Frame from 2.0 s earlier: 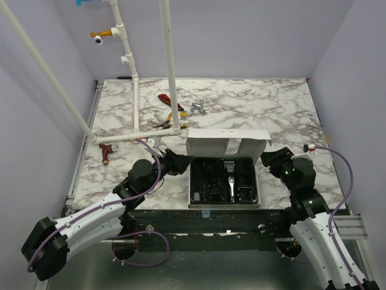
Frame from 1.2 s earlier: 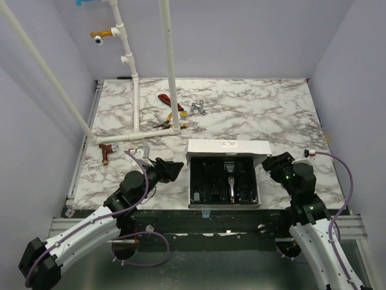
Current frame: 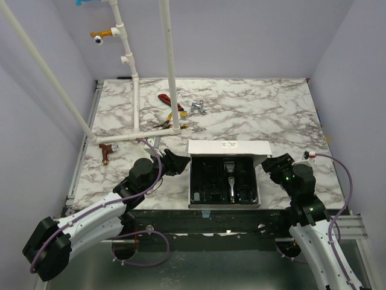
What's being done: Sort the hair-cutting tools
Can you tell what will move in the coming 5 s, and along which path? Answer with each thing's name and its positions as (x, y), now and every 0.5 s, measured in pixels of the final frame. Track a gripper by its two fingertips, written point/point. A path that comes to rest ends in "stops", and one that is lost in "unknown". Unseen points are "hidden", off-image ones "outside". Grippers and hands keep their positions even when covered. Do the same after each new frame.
white hair clipper box: (226, 174) (226, 177) (226, 180) (225, 184) (223, 187) (222, 179) (222, 170) (220, 162) stops
robot's left gripper: (183, 157)/(190, 158) (180, 160)/(186, 161) (163, 160)/(174, 157) (163, 157)/(175, 155) (179, 176)/(189, 175) (187, 181)/(198, 183) (193, 178)/(202, 179) (191, 155)/(198, 154) (187, 166)/(197, 165) (181, 159)/(190, 158) (181, 156)/(182, 155)
robot's right gripper: (261, 159)/(267, 165) (261, 158)/(267, 165) (276, 150)/(282, 162) (251, 137)/(255, 141) (240, 177)/(245, 181) (253, 167)/(261, 176) (251, 171)/(257, 180) (248, 155)/(254, 162) (246, 167)/(253, 173) (250, 163)/(257, 170) (259, 167)/(259, 167)

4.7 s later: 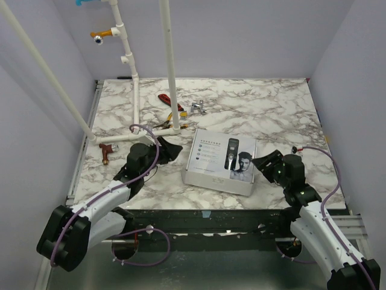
white hair clipper box: (220, 162) (221, 163) (223, 163) (226, 161) (226, 155) (226, 153) (225, 153) (220, 147) (217, 147) (218, 149) (219, 153)
robot's left gripper: (175, 149)/(182, 147) (184, 156)/(184, 156) (190, 163)/(190, 163) (191, 165)/(191, 165) (191, 168)/(191, 168) (190, 167)/(190, 167) (189, 158)/(189, 158) (191, 127)/(191, 127) (196, 121)/(196, 121) (192, 129)/(192, 129) (186, 138)/(186, 138)
robot's right gripper: (253, 160)/(259, 167) (257, 171)/(257, 171) (254, 176)/(254, 176) (259, 165)/(259, 165) (260, 144)/(260, 144) (259, 143)/(259, 143) (259, 141)/(259, 141) (255, 152)/(255, 152) (248, 161)/(248, 161) (248, 160)/(248, 160) (251, 158)/(251, 158)

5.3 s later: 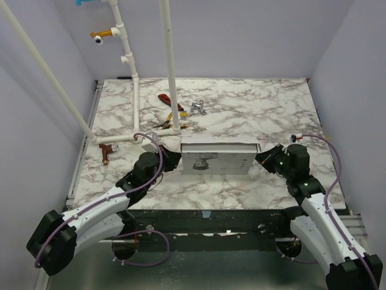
robot's left gripper: (182, 154)/(182, 154) (179, 164)/(180, 164) (164, 166)/(174, 164) (156, 161)/(170, 159) (156, 158)/(172, 158) (160, 155)/(176, 158) (166, 147)/(181, 151) (175, 147)/(181, 149) (178, 145)/(180, 145) stops
robot's right gripper: (253, 155)/(253, 155) (256, 155)/(258, 157) (263, 149)/(270, 154) (261, 147)/(270, 150) (256, 147)/(264, 149) (257, 141)/(260, 141) stops

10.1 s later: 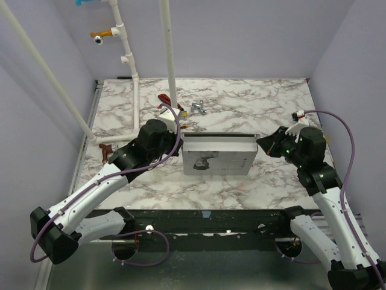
robot's left gripper: (184, 142)/(184, 142) (186, 142)/(186, 142) (183, 147)/(191, 150) (175, 152)/(188, 156) (160, 140)/(179, 141) (175, 134)/(189, 130) (181, 137)/(191, 134) (179, 139)/(190, 135) (182, 141)/(188, 140) (183, 145)/(187, 143) (185, 154)/(189, 154)
robot's right gripper: (257, 141)/(257, 141) (258, 141)/(258, 141) (255, 145)/(261, 146) (256, 146)/(266, 148) (257, 141)/(270, 146) (253, 129)/(265, 137) (251, 135)/(259, 142) (251, 139)/(259, 146) (251, 141)/(259, 147) (250, 145)/(258, 151) (253, 154)/(259, 159)

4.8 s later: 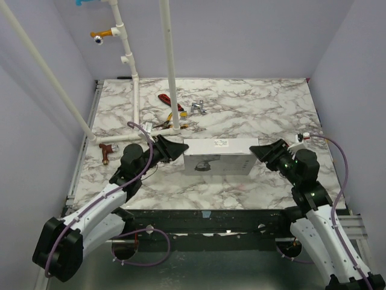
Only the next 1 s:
white hair clipper box: (220, 156) (218, 165) (216, 168)
robot's left gripper: (184, 147)/(188, 147) (179, 169)/(185, 171) (170, 178)/(182, 178)
robot's right gripper: (251, 149)/(257, 153) (253, 164)/(260, 172) (252, 168)/(261, 177)

